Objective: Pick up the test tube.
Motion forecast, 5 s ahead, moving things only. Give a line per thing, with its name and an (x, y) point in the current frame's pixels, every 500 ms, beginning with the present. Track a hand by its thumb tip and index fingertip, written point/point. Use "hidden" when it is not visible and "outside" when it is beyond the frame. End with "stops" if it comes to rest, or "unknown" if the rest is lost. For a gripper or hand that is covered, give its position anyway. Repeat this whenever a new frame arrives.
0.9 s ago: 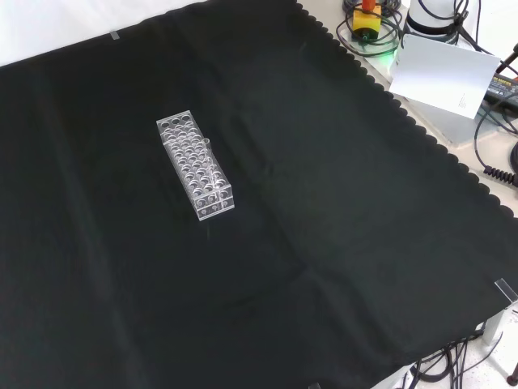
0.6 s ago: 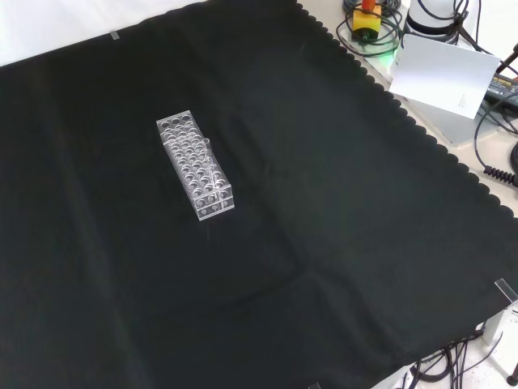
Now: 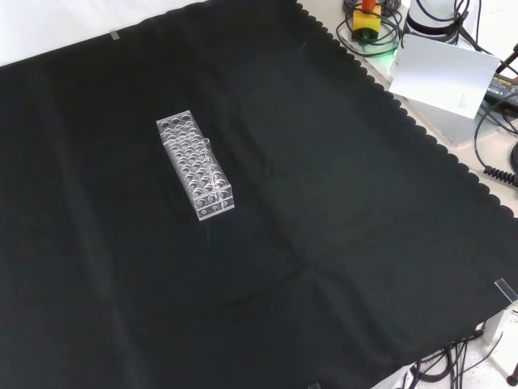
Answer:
white five-fingered robot hand: outside outside (258, 20)/(185, 9) (236, 53)/(165, 49) (216, 91)/(149, 94) (209, 120)/(148, 125) (212, 129)/(157, 136) (222, 134)/(173, 143) (233, 139)/(186, 150) (233, 149)/(196, 157) (227, 151)/(204, 154)

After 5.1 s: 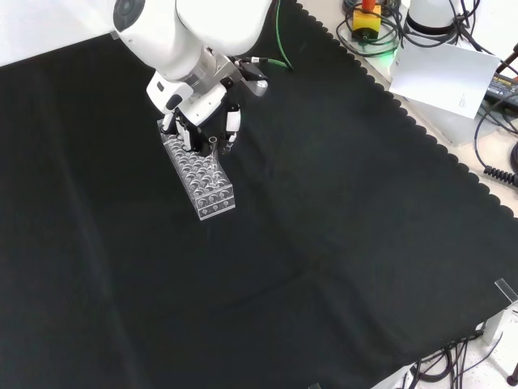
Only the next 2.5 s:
clear glass test tube: (215, 165) (211, 166) (210, 164) (206, 155) (197, 143) (191, 133)
white five-fingered robot hand: (225, 152)/(206, 153) (222, 151)/(202, 154) (221, 148)/(200, 153) (218, 140)/(195, 144) (210, 129)/(188, 133) (203, 120)/(182, 123)

